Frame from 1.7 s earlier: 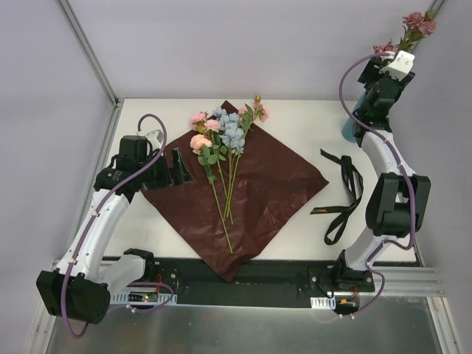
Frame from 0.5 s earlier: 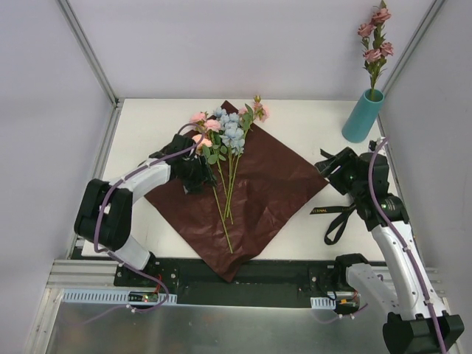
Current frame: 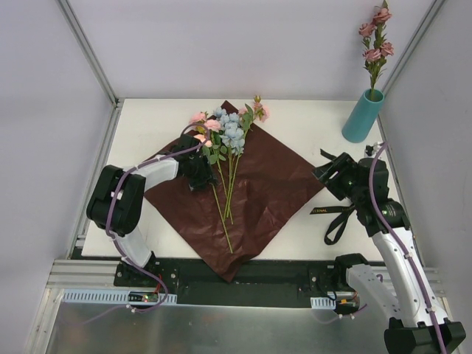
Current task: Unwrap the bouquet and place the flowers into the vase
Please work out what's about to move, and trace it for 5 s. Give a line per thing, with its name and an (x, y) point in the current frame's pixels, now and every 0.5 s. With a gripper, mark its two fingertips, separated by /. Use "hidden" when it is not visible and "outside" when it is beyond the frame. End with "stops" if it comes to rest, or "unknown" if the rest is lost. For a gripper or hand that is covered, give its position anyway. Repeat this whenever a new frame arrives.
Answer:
peach rose stem: (210, 176) (209, 173) (207, 162) (217, 160) (228, 166) (238, 160) (260, 137) (292, 109) (380, 51) (402, 25) (399, 34)
robot's left gripper: (209, 188)/(218, 183) (214, 186)/(214, 186) (213, 169)/(213, 169) (216, 170)/(217, 170) (230, 184)/(231, 184) (230, 186)/(230, 186) (218, 186)/(233, 190) (201, 187)/(220, 194) (174, 175)/(198, 183) (168, 175)/(194, 181) (167, 175)/(193, 181)
robot's right gripper: (313, 170)/(323, 180) (313, 171)/(323, 181) (306, 171)/(314, 180) (264, 174)/(272, 182) (233, 159)/(240, 165) (226, 162)/(226, 162) (228, 151)/(228, 151) (287, 111)/(287, 111) (372, 58)/(372, 58) (409, 23)/(409, 23) (405, 27)/(405, 27)

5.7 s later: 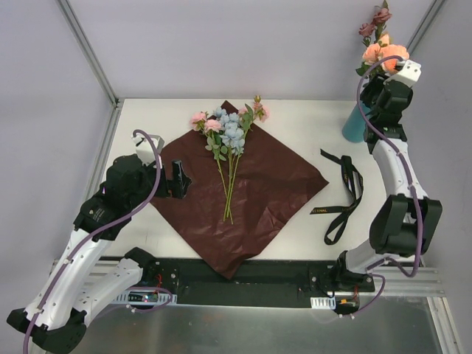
tall pink rose stem: (244, 148) (244, 148) (244, 148) (244, 148) (244, 148) (244, 148) (245, 147) (253, 139) (273, 105) (294, 70) (321, 39)
blue flower stem: (230, 152) (230, 152) (230, 152) (230, 152) (230, 152) (230, 152) (230, 152) (233, 151) (241, 148) (248, 144) (254, 142)
robot's right gripper: (370, 84)/(385, 90) (347, 113)/(354, 123) (280, 154)/(286, 159) (246, 152)/(251, 157) (237, 153)/(243, 158) (235, 157)/(239, 160) (237, 157)/(237, 157) (246, 149)/(246, 150) (265, 119)/(265, 119) (277, 105)/(278, 105) (322, 75)/(323, 75)

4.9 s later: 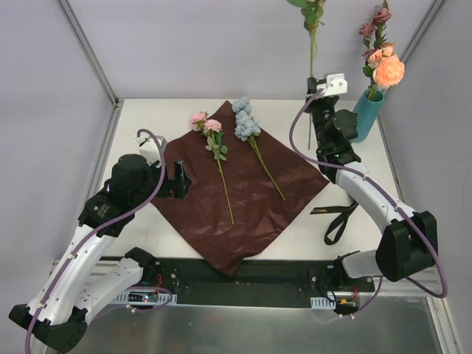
mauve rose stem: (375, 49) (375, 49) (373, 49) (373, 48) (373, 48) (381, 49) (383, 48) stops
peach rose stem: (383, 71) (386, 71) (405, 74) (405, 72) (404, 72) (403, 74) (405, 77) (395, 75) stops
tall pink rose stem: (311, 41) (374, 30) (393, 15) (395, 8) (390, 10) (380, 31) (368, 42) stops
robot's right gripper: (311, 78)/(312, 78) (367, 61)/(369, 61) (385, 42)/(386, 42) (389, 27)/(390, 27) (386, 31)/(387, 31) (372, 62)/(378, 63) (360, 65)/(370, 68) (307, 117)/(314, 121) (261, 146)/(270, 147) (256, 154)/(264, 154) (257, 158)/(264, 158)

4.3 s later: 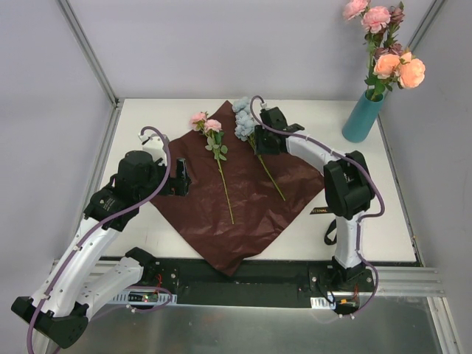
peach rose stem: (395, 74) (395, 74) (394, 75) (393, 75) (394, 74) (394, 74) (395, 74) (396, 75) (398, 75) (400, 75) (407, 73)
blue flower stem: (254, 142) (254, 142) (254, 141) (252, 141) (251, 141) (254, 134) (281, 88) (318, 51) (347, 43) (375, 35) (382, 41)
robot's right gripper: (256, 152)/(265, 152) (257, 158)/(264, 157) (257, 158)/(262, 157) (257, 155)/(260, 154) (256, 156)/(260, 154) (258, 153)/(258, 153) (279, 104)/(279, 104) (329, 67)/(330, 67) (375, 41)/(376, 41) (380, 35)/(380, 35) (371, 61)/(373, 62)

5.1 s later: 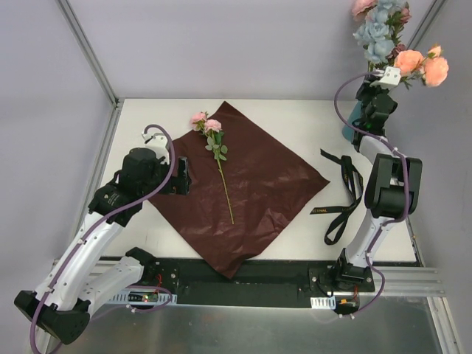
pink rose stem: (215, 158) (215, 158) (215, 158) (215, 158) (215, 158) (215, 157) (216, 158) (228, 147) (266, 166) (273, 169) (274, 166)
robot's left gripper: (163, 176)/(190, 179) (162, 176)/(188, 179) (170, 178)/(192, 177) (202, 167)/(215, 164) (216, 159)/(225, 157) (219, 163)/(222, 162) (221, 163)/(221, 163) (231, 153)/(231, 153) (264, 176)/(264, 176) (272, 181)/(272, 181) (273, 180)/(273, 180)
robot's right gripper: (368, 73)/(372, 74) (367, 86)/(374, 90) (330, 136)/(335, 140) (299, 182)/(303, 185) (307, 186)/(312, 189) (308, 185)/(313, 188) (309, 185)/(313, 188) (295, 178)/(300, 182) (277, 163)/(281, 168) (271, 161)/(274, 166) (274, 164)/(275, 165)

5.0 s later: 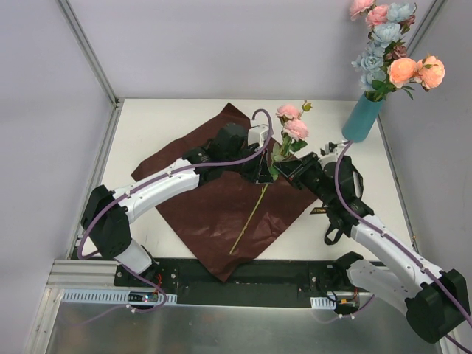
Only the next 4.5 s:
pink rose stem: (274, 166) (299, 136) (366, 72) (393, 41) (393, 36) (394, 40) (392, 46) (383, 56) (375, 63) (369, 68)
robot's left gripper: (273, 180)/(273, 180) (255, 175)/(274, 187) (209, 169)/(230, 186) (191, 162)/(215, 178) (187, 162)/(212, 178) stops
robot's right gripper: (275, 164)/(275, 165) (296, 140)/(296, 140) (360, 79)/(360, 79) (397, 39)/(397, 39) (392, 34)/(392, 34) (394, 40)/(394, 40) (390, 47)/(390, 47) (379, 72)/(381, 72) (373, 89)/(380, 90) (374, 95)/(382, 98)

